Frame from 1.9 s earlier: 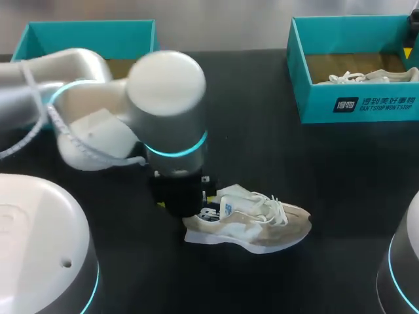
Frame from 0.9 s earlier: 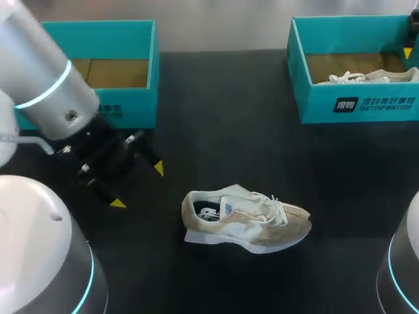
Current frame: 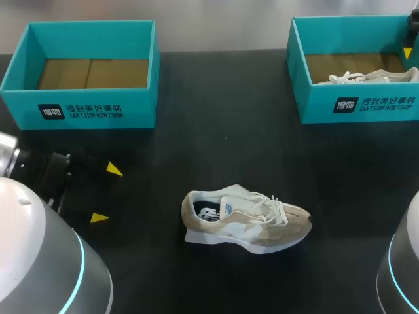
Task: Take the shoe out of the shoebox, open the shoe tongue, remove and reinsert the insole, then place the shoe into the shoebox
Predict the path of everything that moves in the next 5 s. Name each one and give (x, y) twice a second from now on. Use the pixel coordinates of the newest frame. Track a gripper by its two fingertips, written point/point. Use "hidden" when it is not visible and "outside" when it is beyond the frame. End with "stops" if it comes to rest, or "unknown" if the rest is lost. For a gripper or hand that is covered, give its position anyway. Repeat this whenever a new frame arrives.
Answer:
robot's left gripper: (118, 174)/(107, 212) (113, 186)/(110, 223) (116, 188)/(112, 222) (130, 192)/(126, 224) (149, 190)/(144, 222) (170, 193)/(164, 224) (173, 196)/(168, 225) (184, 198)/(177, 227) (191, 199)/(184, 228) (197, 199)/(191, 227) (203, 199)/(196, 227)

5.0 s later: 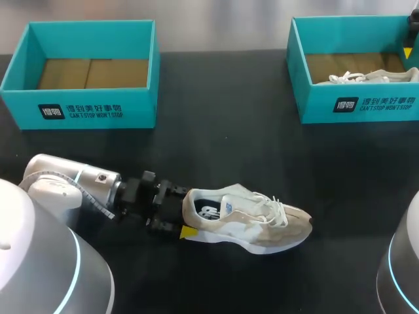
robot's left gripper: (203, 199)/(196, 227) (209, 201)/(201, 229) (213, 203)/(207, 231) (211, 203)/(207, 231) (208, 203)/(203, 232) (211, 203)/(206, 231) (210, 203)/(205, 232) (210, 202)/(204, 232) (212, 204)/(206, 231) (209, 204)/(205, 231) (207, 205)/(203, 232)

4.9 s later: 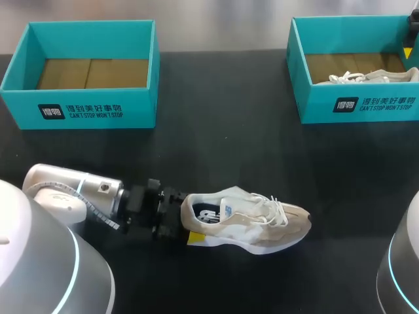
robot's right gripper: (409, 52)/outside (409, 52)/outside (395, 60)/outside (372, 76)/(413, 83) (350, 93)/(392, 101) (318, 122)/(362, 133) (299, 133)/(343, 144) (258, 152)/(302, 160) (243, 154)/(288, 161) (209, 191)/(253, 191) (203, 198)/(244, 196)

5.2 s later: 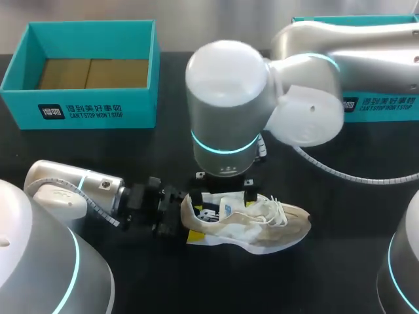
robot's right gripper: (201, 203)/(241, 200) (194, 210)/(232, 204) (190, 210)/(228, 201) (198, 208)/(236, 196) (207, 208)/(243, 194) (207, 207)/(243, 194) (211, 209)/(246, 196) (216, 212)/(251, 198) (219, 213)/(254, 200) (230, 206)/(256, 198) (237, 206)/(255, 203)

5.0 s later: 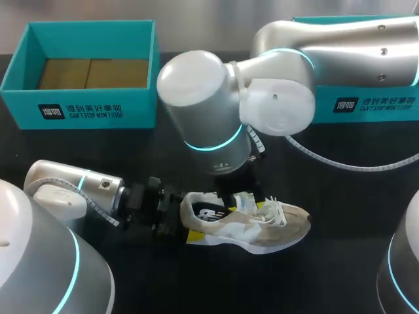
robot's right gripper: (237, 206)/(255, 203) (240, 204)/(248, 203) (243, 198)/(244, 198) (259, 196)/(261, 196) (273, 191)/(274, 192) (292, 194)/(293, 195) (298, 203)/(298, 204) (299, 206)/(302, 210) (303, 187)/(323, 214) (304, 178)/(329, 199) (293, 162)/(324, 173)

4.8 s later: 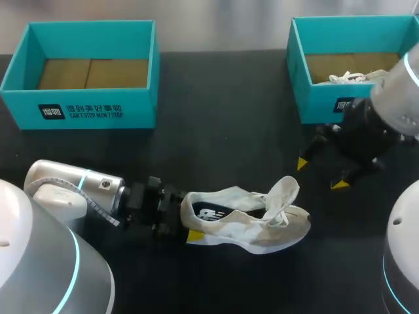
robot's right gripper: (298, 164)/(328, 180) (287, 162)/(314, 163) (279, 163)/(280, 163) (275, 161)/(275, 161) (245, 170)/(245, 170) (229, 176)/(229, 176) (215, 189)/(215, 189) (207, 196)/(207, 196) (205, 199)/(205, 199) (209, 206)/(209, 206) (224, 205)/(224, 205)

